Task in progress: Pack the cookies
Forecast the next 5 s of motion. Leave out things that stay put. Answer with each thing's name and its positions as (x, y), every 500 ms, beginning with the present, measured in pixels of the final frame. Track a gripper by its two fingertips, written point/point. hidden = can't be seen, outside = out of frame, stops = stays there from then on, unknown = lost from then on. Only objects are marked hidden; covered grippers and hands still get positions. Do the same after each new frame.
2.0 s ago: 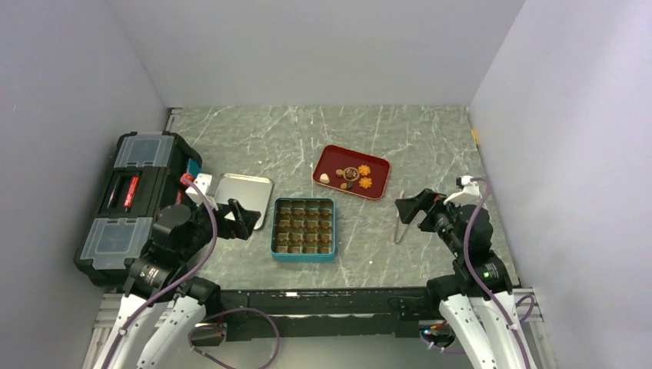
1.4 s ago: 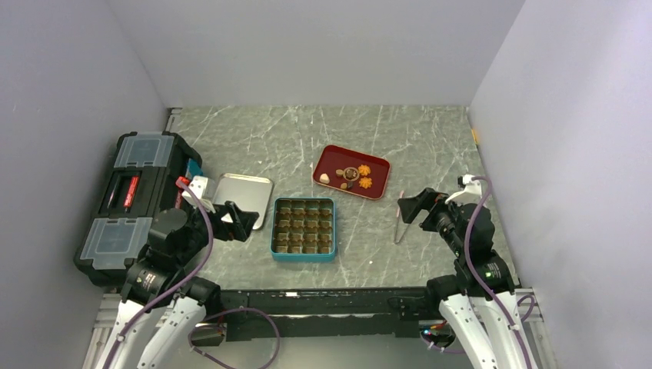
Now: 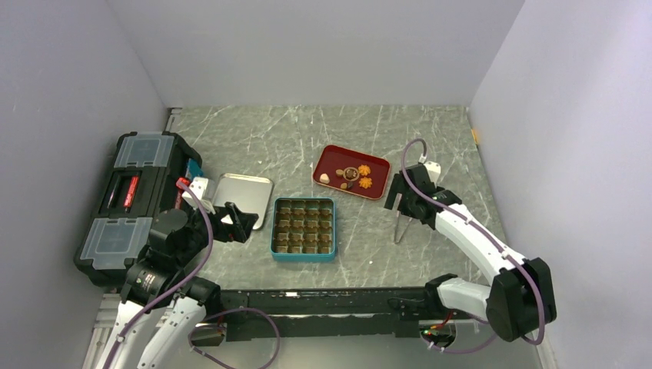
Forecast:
metal tongs with pink tips: (403, 216) (403, 216) (403, 216) (403, 216) (402, 216) (400, 212) (394, 204) (381, 191) (365, 188) (356, 188) (355, 189)
robot's right gripper: (393, 203)/(421, 212) (392, 211)/(419, 221) (393, 214)/(415, 223) (395, 219)/(409, 224) (398, 220)/(404, 222) (399, 214)/(404, 216) (389, 207)/(398, 208) (377, 196)/(388, 196) (361, 195)/(372, 194) (353, 197)/(363, 195) (352, 198)/(362, 196)

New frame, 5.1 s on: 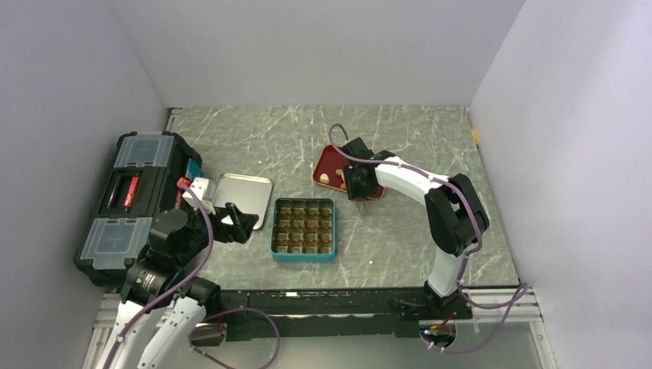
metal tongs with pink tips: (354, 190) (356, 189) (356, 188) (356, 188) (356, 178) (339, 195) (326, 229) (321, 246) (310, 237) (302, 225) (299, 222)
round brown cookie: hidden hidden hidden hidden hidden (329, 169) (309, 207) (303, 226) hidden hidden hidden
robot's right gripper: (352, 198)/(362, 196) (355, 196)/(364, 195) (354, 194)/(360, 193) (354, 194)/(360, 194) (355, 183)/(361, 182) (339, 201)/(345, 198) (328, 238)/(333, 234) (326, 252)/(331, 247) (308, 245)/(313, 240) (306, 233)/(311, 228) (302, 228)/(307, 224)

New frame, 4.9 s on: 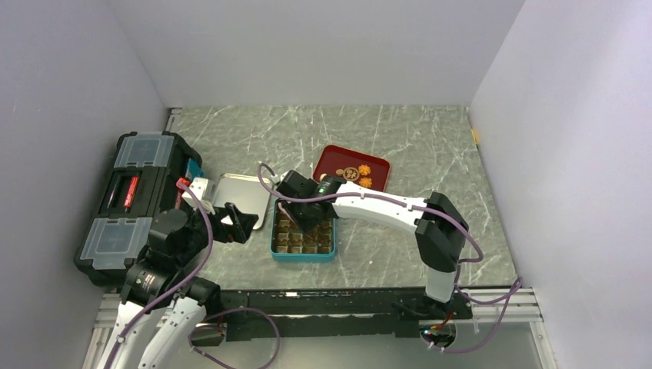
metal tongs with pink tips: (300, 222) (298, 221) (298, 221) (298, 220) (300, 216) (316, 199) (334, 187) (347, 186) stops
robot's right gripper: (302, 229)/(307, 225) (301, 227)/(306, 223) (301, 225)/(306, 222) (299, 227)/(306, 221) (299, 225)/(306, 220) (314, 200)/(321, 197) (337, 193)/(346, 190) (348, 193)/(357, 190) stops

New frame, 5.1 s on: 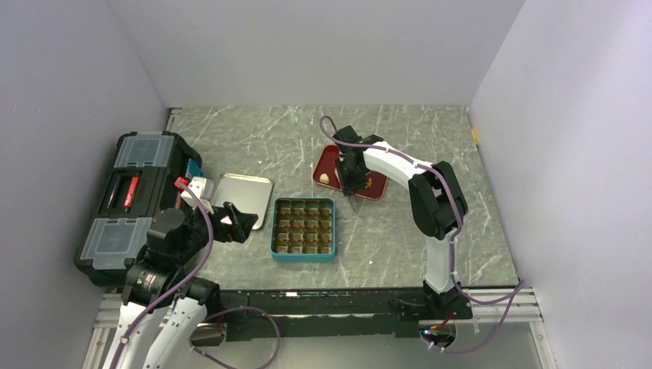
metal tongs with pink tips: (345, 187) (346, 186) (343, 183) (334, 187) (322, 206) (316, 219) (312, 221) (310, 222) (310, 222) (310, 220) (318, 208)
robot's right gripper: (346, 194)/(353, 193) (346, 193)/(351, 192) (345, 186)/(350, 185) (332, 190)/(337, 188) (324, 217)/(329, 214) (317, 228)/(322, 225) (313, 231)/(318, 228) (311, 231)/(315, 228) (310, 230)/(316, 226) (309, 228)/(316, 224) (316, 214)/(324, 211)

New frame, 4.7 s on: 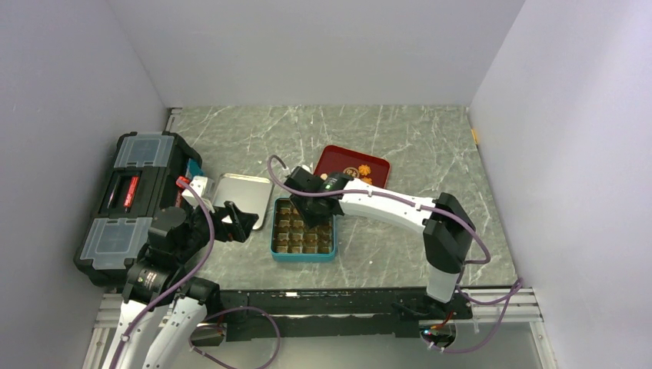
metal tongs with pink tips: (311, 218) (326, 198) (341, 191) (353, 188) (366, 184) (370, 183) (370, 182) (370, 182) (370, 180) (360, 182) (340, 190)
orange flower-shaped cookie: (366, 182) hidden hidden hidden hidden hidden hidden hidden hidden (345, 176) (330, 185)
robot's right gripper: (310, 224)/(316, 220) (324, 203)/(332, 200) (340, 197)/(350, 193) (353, 193)/(365, 191) (363, 191)/(376, 189) (364, 186)/(376, 185) (364, 185)/(374, 184) (364, 185)/(373, 184) (364, 182)/(373, 181) (359, 183)/(368, 181) (336, 197)/(345, 194)

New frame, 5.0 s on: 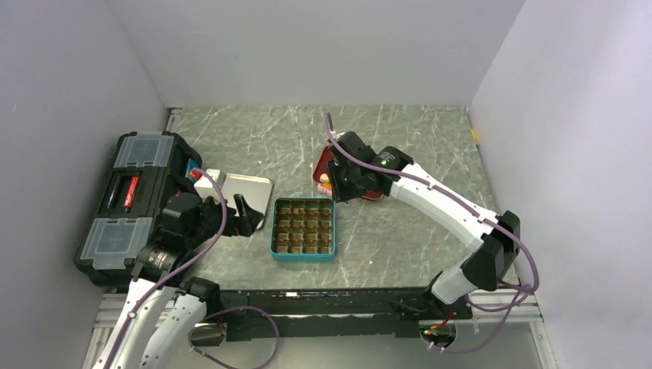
metal tongs with pink tips: (338, 191) (327, 211) (320, 216) (319, 216) (320, 214) (319, 209) stops
orange flower-shaped cookie: (328, 187) (315, 207) (307, 213) (306, 214) (308, 211) (307, 204) (308, 202) (310, 202) (310, 203) (310, 208) (311, 210)
robot's right gripper: (335, 198)/(344, 195) (326, 217)/(335, 214) (319, 224)/(328, 221) (318, 224)/(327, 222) (319, 221)/(328, 218) (316, 215)/(325, 212) stops

